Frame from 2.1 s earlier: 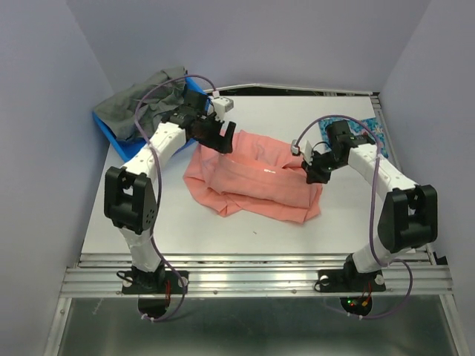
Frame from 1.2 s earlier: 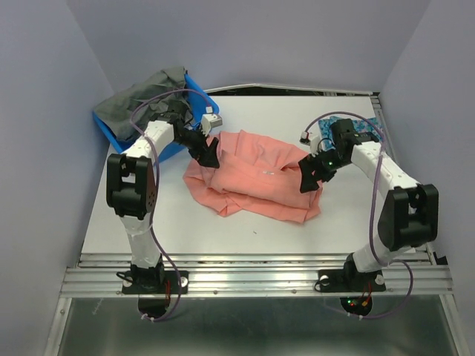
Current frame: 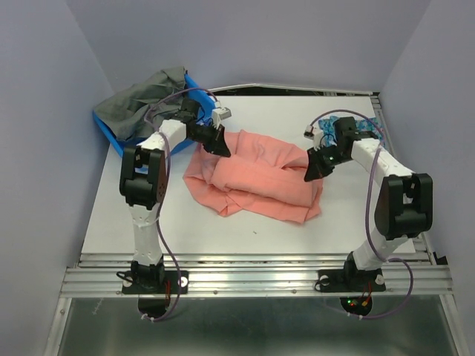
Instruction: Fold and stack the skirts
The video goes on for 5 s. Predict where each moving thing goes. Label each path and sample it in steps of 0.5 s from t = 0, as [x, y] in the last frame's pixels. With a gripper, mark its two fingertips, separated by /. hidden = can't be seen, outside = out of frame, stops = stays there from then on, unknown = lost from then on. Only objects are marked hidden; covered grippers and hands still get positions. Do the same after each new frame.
pink pleated skirt: [252, 177] [259, 141] [249, 125] [251, 153] [254, 181] [255, 193] [252, 198] [242, 200] [236, 198] [235, 210] [234, 219]
robot's left gripper: [230, 154]/[230, 154] [220, 92]/[220, 92] [212, 98]/[212, 98] [195, 151]/[195, 151] [222, 146]/[224, 147] [199, 123]/[217, 132] [215, 172]/[221, 175] [232, 154]/[239, 160] [205, 121]/[219, 130] [202, 171]/[214, 177] [222, 180]/[228, 185]
robot's right gripper: [305, 179]/[305, 179] [317, 109]/[317, 109] [329, 101]/[329, 101] [340, 144]/[340, 144] [310, 150]/[315, 145] [312, 142]/[322, 132] [304, 199]/[306, 189] [262, 227]/[259, 215] [290, 166]/[294, 158] [295, 202]/[296, 194] [283, 221]/[282, 213]

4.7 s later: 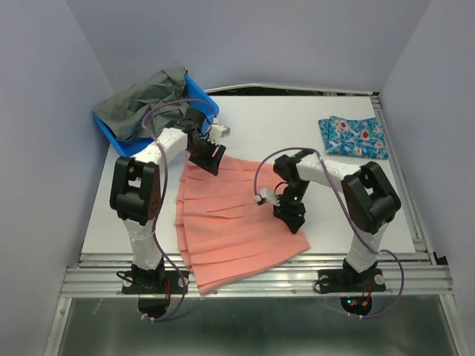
pink pleated skirt: [235, 219] [234, 220] [234, 221] [234, 221] [235, 219] [247, 194] [257, 181] [266, 200] [269, 207] [270, 210] [266, 197]
robot's left gripper: [207, 168]/[218, 175] [222, 184]/[230, 192] [209, 120]/[221, 136] [210, 146]/[216, 162] [210, 161]/[211, 163] [217, 125]/[217, 125] [217, 121]/[217, 121] [236, 199]/[236, 199] [237, 238]/[237, 238] [232, 205]/[233, 214] [234, 197]/[235, 198]
robot's right gripper: [293, 233]/[292, 225] [292, 166]/[297, 159] [282, 163]/[287, 155] [278, 182]/[281, 175] [282, 187]/[283, 187] [290, 153]/[290, 153] [301, 144]/[301, 144] [314, 180]/[314, 180] [317, 222]/[314, 206] [310, 175]/[313, 159] [304, 195]/[305, 188]

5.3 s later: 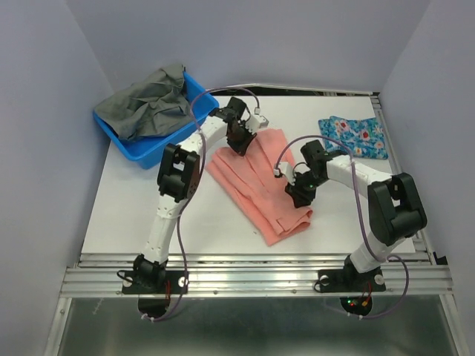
robot's left gripper: [243, 154]/[244, 155] [219, 137]/[227, 140] [243, 202]/[248, 200] [247, 210]/[252, 206] [247, 214]/[248, 213] [247, 212]/[249, 211] [249, 210]/[250, 210] [249, 210]/[249, 210] [231, 198]/[235, 196] [231, 178]/[235, 178] [231, 186]/[232, 186]
robot's right gripper: [295, 207]/[296, 201] [278, 180]/[285, 175] [263, 209]/[270, 204] [265, 217]/[267, 216] [259, 214]/[259, 214] [265, 216]/[274, 212] [265, 220]/[265, 220] [252, 212]/[252, 212] [252, 227]/[252, 227] [246, 199]/[255, 194] [264, 210]/[271, 207]

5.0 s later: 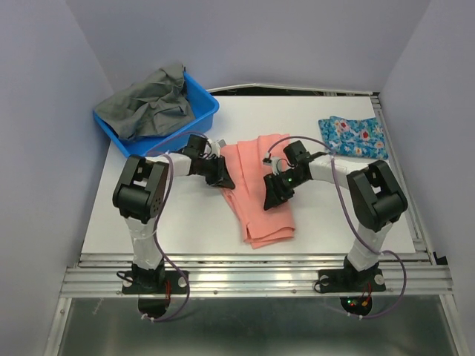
pink pleated skirt: [255, 187] [254, 191] [253, 192] [252, 193] [249, 195] [250, 198] [252, 204] [259, 215] [259, 215] [255, 212] [255, 210]
robot's left gripper: [233, 187]/[234, 186] [216, 169]/[227, 174] [227, 216]/[222, 241] [251, 222]/[242, 244] [253, 236]/[241, 257] [258, 241]/[249, 259] [254, 242]/[254, 242] [256, 251]/[256, 251] [258, 239]/[258, 239] [253, 197]/[253, 197] [251, 186]/[251, 187]
robot's right gripper: [264, 209]/[271, 206] [261, 213]/[268, 211] [257, 200]/[263, 199] [256, 208]/[263, 209] [256, 213]/[261, 214] [256, 214]/[261, 215] [259, 225]/[264, 225] [242, 183]/[249, 180] [242, 189]/[247, 188] [238, 198]/[242, 197] [238, 198]/[242, 198]

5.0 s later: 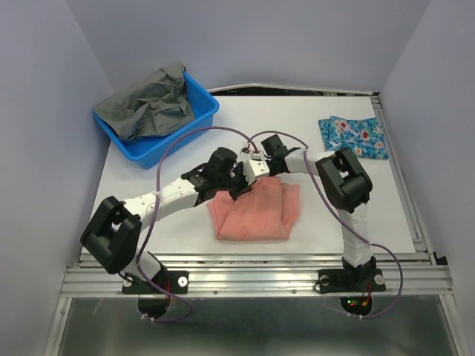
pink pleated skirt: [255, 211] [257, 202] [257, 191] [255, 200] [255, 205] [254, 203] [252, 199] [250, 194] [250, 190] [251, 186] [251, 182]
robot's left gripper: [251, 187]/[251, 188] [253, 178]/[253, 178] [253, 162]/[253, 162] [252, 186]/[252, 187] [250, 184]/[250, 185] [251, 187]/[251, 188] [244, 174]/[248, 180] [231, 142]/[240, 147] [234, 186]/[240, 187] [234, 158]/[244, 168] [258, 193]/[261, 218]
robot's right gripper: [238, 198]/[242, 198] [238, 187]/[245, 187] [243, 166]/[254, 166] [240, 180]/[243, 181] [237, 184]/[243, 191] [235, 169]/[243, 180] [263, 147]/[271, 158] [275, 139]/[279, 140] [262, 191]/[266, 192] [259, 169]/[269, 171] [286, 171]/[300, 181]

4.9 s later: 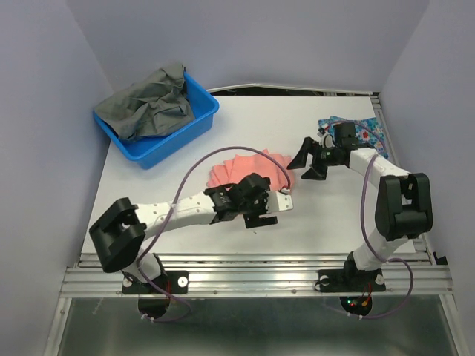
pink pleated skirt: [251, 182] [251, 181] [249, 177] [250, 177] [251, 177] [252, 178] [254, 179] [256, 179] [259, 179] [273, 164] [302, 134]
robot's left gripper: [257, 191]/[261, 216] [259, 198]/[261, 210] [257, 194]/[258, 197] [258, 188]/[258, 190] [258, 189]/[258, 192] [241, 176]/[248, 187] [214, 198]/[234, 195] [227, 204]/[242, 195] [230, 202]/[241, 195] [257, 182]/[259, 182] [285, 147]/[287, 147]
robot's right gripper: [286, 167]/[299, 176] [286, 185]/[301, 197] [276, 184]/[288, 195] [267, 185]/[279, 195] [265, 179]/[276, 192] [268, 184]/[271, 186] [273, 183]/[276, 184] [269, 179]/[282, 184] [273, 187]/[288, 193] [286, 175]/[290, 176] [317, 144]/[321, 144]

